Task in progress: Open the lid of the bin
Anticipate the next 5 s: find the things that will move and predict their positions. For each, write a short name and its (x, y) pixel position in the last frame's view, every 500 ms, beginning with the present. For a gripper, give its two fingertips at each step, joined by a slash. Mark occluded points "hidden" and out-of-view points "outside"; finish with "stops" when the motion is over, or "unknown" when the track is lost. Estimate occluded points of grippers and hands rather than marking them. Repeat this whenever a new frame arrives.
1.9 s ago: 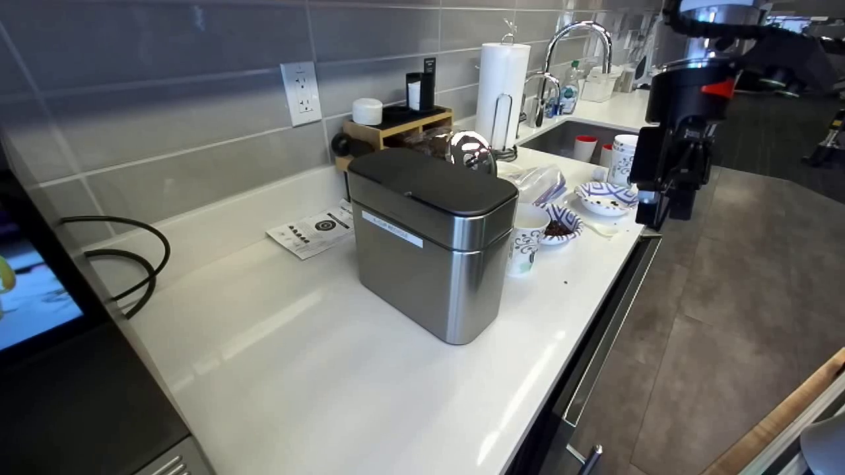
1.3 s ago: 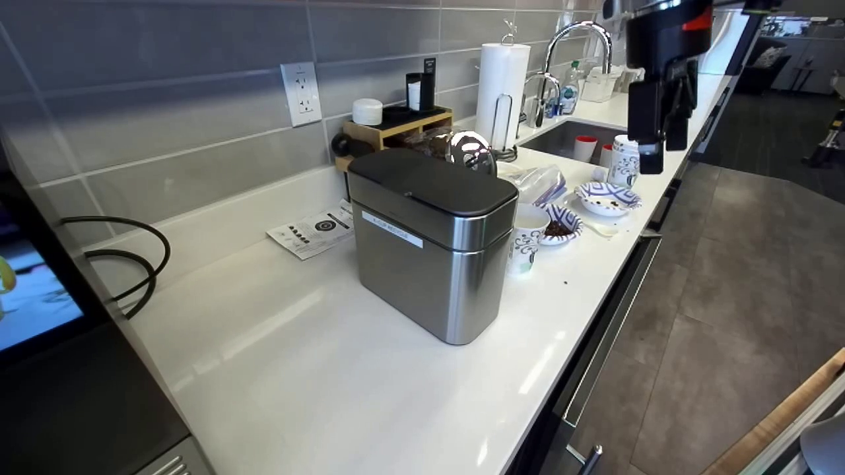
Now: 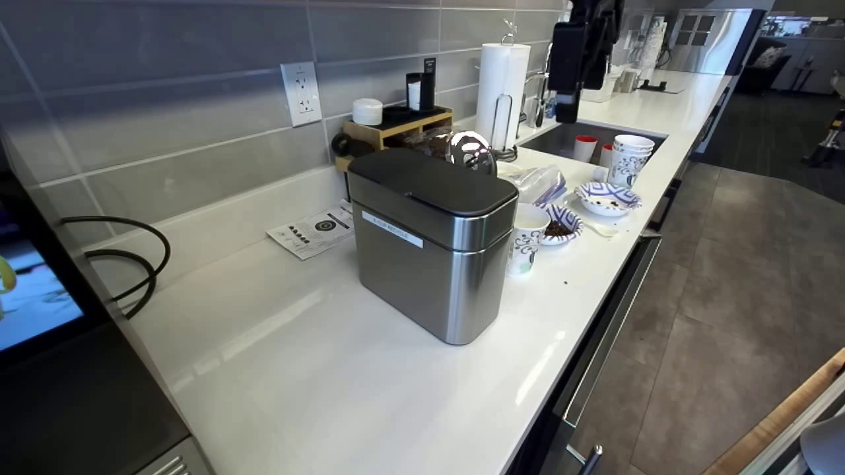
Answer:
gripper: (591, 87)/(567, 119) (557, 87)/(523, 128) (528, 88)/(492, 130) (491, 90)/(452, 128) (459, 115)/(420, 156) (441, 131)/(399, 175) (426, 141)/(385, 186) (421, 146)/(381, 190) (418, 151)/(379, 195) (422, 150)/(382, 193) (429, 142)/(390, 186)

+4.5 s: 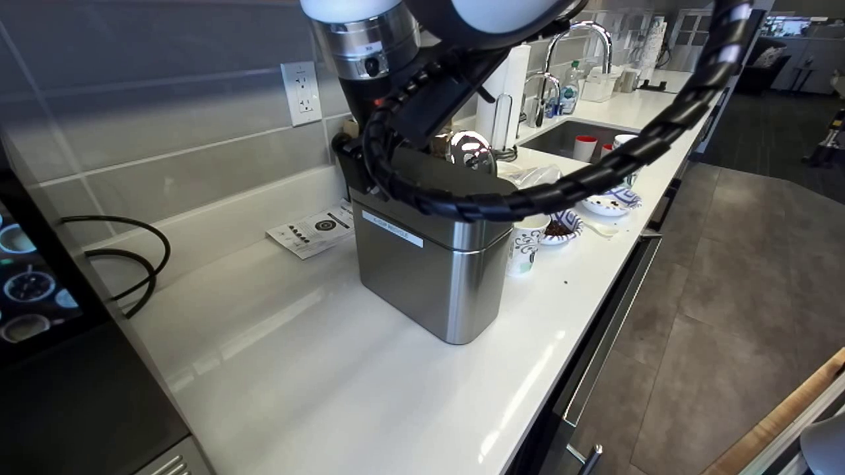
black bin lid: (432, 179) (438, 174) (445, 168) (450, 160) (452, 144) (458, 134) (469, 127) stops
gripper: (422, 149)/(383, 193) (430, 141)/(390, 185) (437, 132)/(399, 177) (452, 105)/(412, 149) (468, 83)/(426, 126) (494, 77)/(452, 119) (537, 70)/(489, 109) (553, 73)/(503, 108) (514, 74)/(461, 92) (523, 78)/(469, 88) (570, 57)/(516, 67)

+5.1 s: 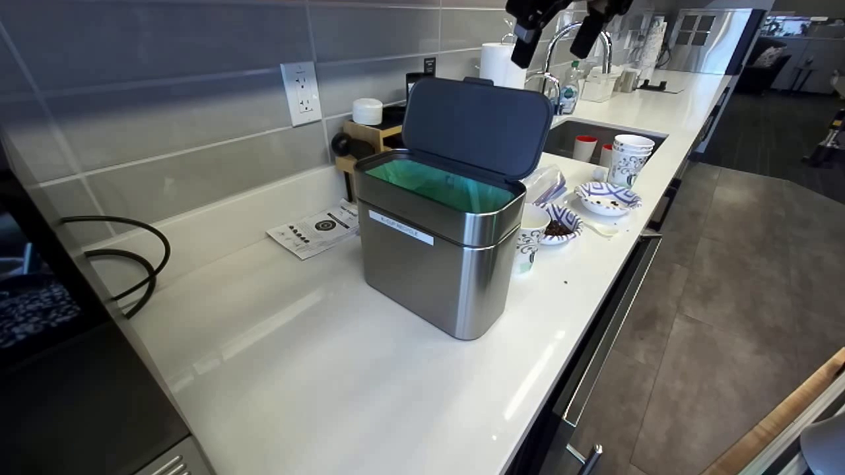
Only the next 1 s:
gripper: (576, 53)/(522, 63) (610, 27)/(555, 36) (615, 23)/(560, 32)

